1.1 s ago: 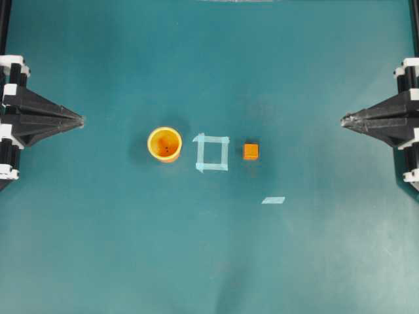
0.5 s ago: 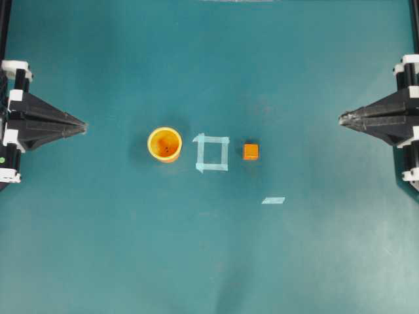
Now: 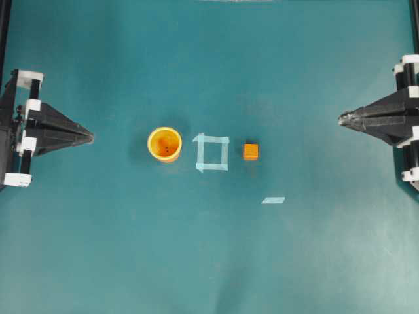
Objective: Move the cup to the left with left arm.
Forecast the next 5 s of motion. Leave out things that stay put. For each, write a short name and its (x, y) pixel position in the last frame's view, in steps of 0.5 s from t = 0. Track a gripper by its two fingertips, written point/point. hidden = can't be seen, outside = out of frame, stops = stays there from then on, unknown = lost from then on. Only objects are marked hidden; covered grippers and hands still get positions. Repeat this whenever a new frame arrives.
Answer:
orange cup: (164, 145) (164, 145) (164, 145) (164, 145) (165, 145) (161, 145) (150, 148) (138, 150) (114, 149) (87, 148) (74, 152)
robot's left gripper: (99, 135)/(98, 143) (109, 124)/(104, 170) (127, 135)/(124, 177) (154, 126)/(154, 166) (168, 125)/(168, 165) (180, 130)/(180, 169) (177, 135)/(177, 168) (154, 137)/(153, 169) (123, 136)/(121, 169) (98, 133)/(96, 167) (87, 140)/(83, 175)

